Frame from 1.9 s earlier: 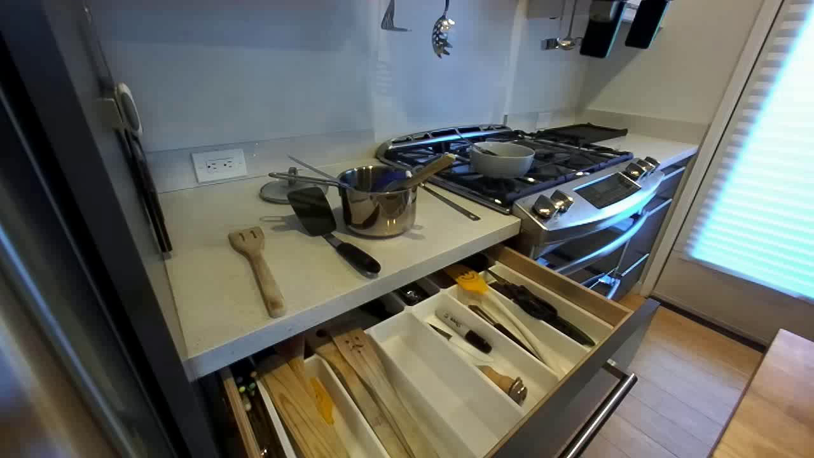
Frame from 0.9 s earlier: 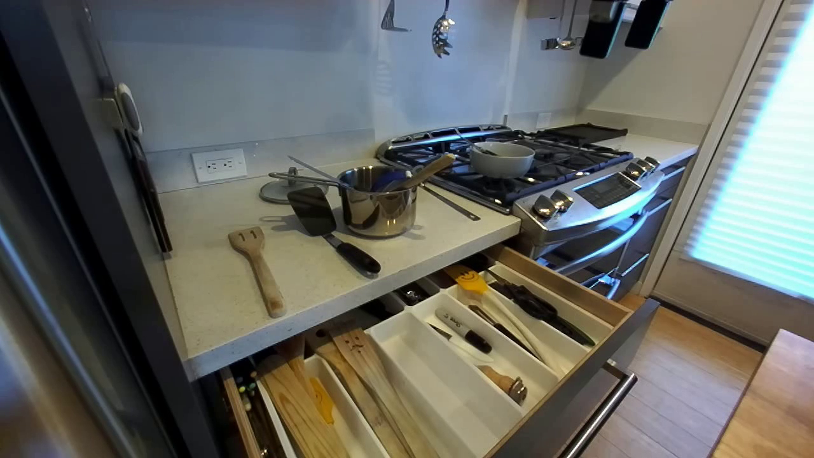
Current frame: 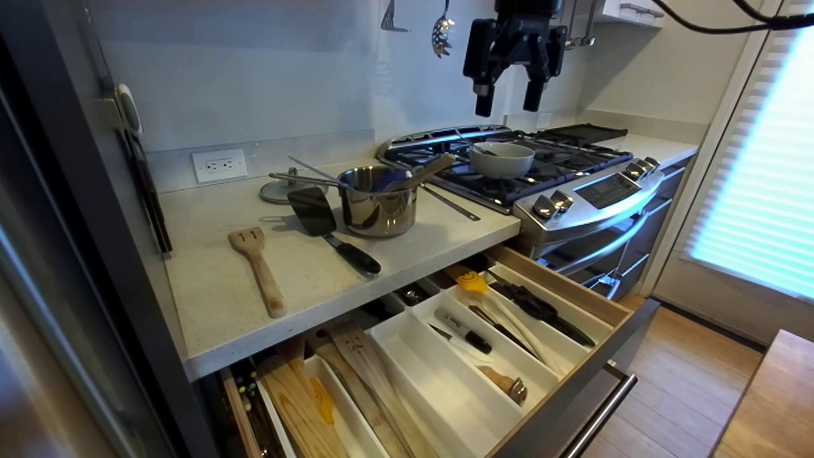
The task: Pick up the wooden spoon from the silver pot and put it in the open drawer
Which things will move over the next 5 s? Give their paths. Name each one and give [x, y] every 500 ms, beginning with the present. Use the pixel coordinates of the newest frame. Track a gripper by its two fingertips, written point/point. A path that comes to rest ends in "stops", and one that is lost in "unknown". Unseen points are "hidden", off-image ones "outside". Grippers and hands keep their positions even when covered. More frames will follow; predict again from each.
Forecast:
black robot gripper: [482, 114]/[530, 109] [478, 113]/[525, 107] [451, 119]/[492, 110] [419, 135]/[455, 123] [388, 149]/[420, 134] [375, 159]/[407, 142] [376, 183]/[403, 167] [402, 179]/[421, 169] [412, 178]/[432, 165] [420, 174]/[438, 160] [415, 160]/[422, 148]

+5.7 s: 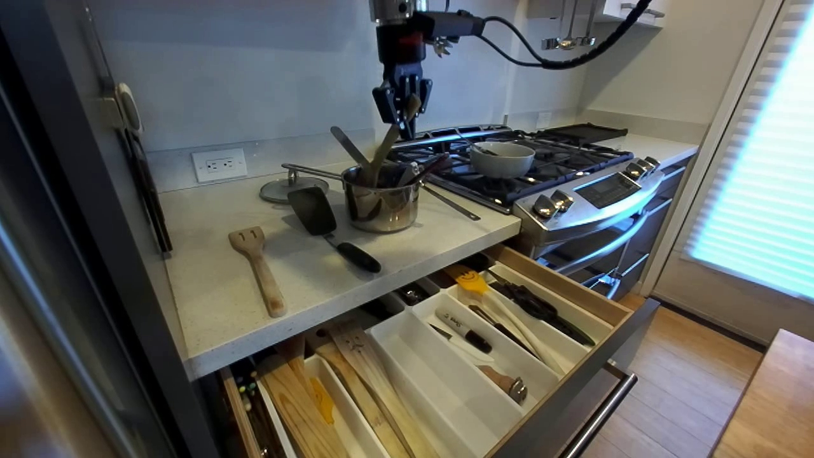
wooden spoon: [382, 155] [366, 101] [366, 73] [388, 84] [393, 96] [401, 118] [432, 214] [437, 221] [440, 225] [440, 225] [448, 239]
black robot gripper: [408, 139]/[398, 130] [399, 89]/[393, 74] [409, 62]/[407, 40] [443, 67]/[441, 42] [452, 76]/[448, 52] [461, 96]/[456, 71] [501, 181]/[491, 151] [507, 189]/[497, 158] [510, 194]/[500, 161] [510, 194]/[500, 161] [520, 208]/[508, 175]

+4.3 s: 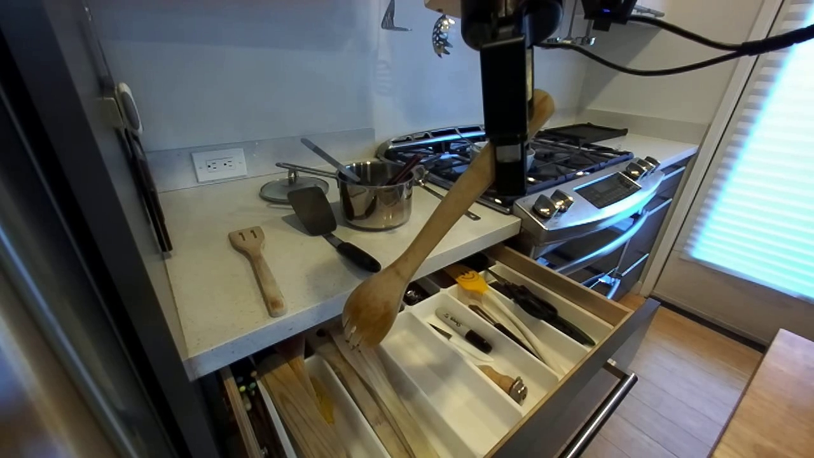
wooden spoon: [440, 225] [440, 225] [459, 256] [467, 274] [455, 297] [453, 324] [452, 304] [451, 305] hidden hidden hidden
black robot gripper: [510, 193]/[500, 160] [510, 195]/[500, 162] [532, 227]/[519, 194] [539, 248]/[526, 215] [519, 285]/[510, 252] [518, 332]/[509, 295] [516, 337]/[506, 296] [508, 351]/[499, 306] [483, 378]/[476, 336] [450, 406]/[446, 366] [445, 430]/[452, 385]

